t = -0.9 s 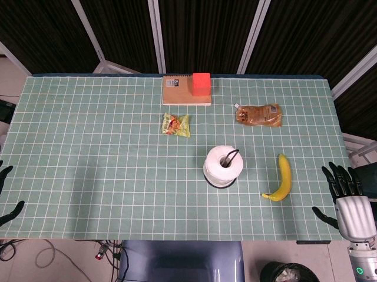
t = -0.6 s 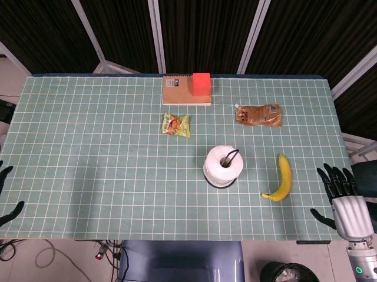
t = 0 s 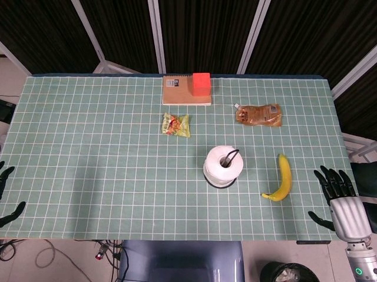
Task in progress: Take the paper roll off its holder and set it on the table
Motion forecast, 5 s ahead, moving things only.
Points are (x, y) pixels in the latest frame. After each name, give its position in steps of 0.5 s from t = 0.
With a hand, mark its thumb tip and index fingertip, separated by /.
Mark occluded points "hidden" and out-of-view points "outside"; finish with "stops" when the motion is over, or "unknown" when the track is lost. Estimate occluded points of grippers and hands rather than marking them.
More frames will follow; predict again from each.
white paper roll: (223, 166) (223, 166) (223, 166) (223, 166) (223, 166) (223, 165) (220, 163) (221, 158) (226, 146) (246, 115) (299, 100)
black wire roll holder: (221, 169) (221, 169) (221, 169) (221, 169) (221, 169) (221, 168) (219, 167) (218, 164) stops
right robot hand: (309, 213)/(315, 171) (295, 216)/(305, 172) (263, 197)/(276, 157) (241, 189)/(254, 153) (226, 185)/(239, 151) (219, 184)/(236, 154) (215, 180)/(234, 152) (216, 173)/(235, 146) (223, 164)/(243, 133) (243, 141)/(269, 103) (287, 125)/(323, 93)

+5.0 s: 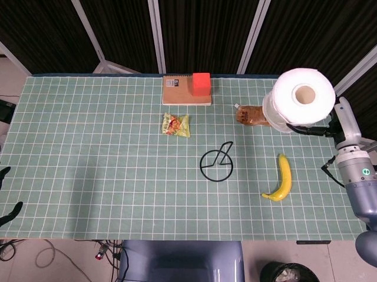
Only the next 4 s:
white paper roll: (299, 100) (296, 143) (275, 190) (237, 203) (214, 196) (207, 194) (204, 198) stops
right robot hand: (287, 125)/(323, 93) (289, 166)/(318, 134) (272, 210)/(292, 179) (238, 224)/(252, 190) (215, 215)/(226, 180) (207, 213)/(215, 177) (210, 217)/(214, 175) (243, 211)/(248, 165) (290, 213)/(295, 167)

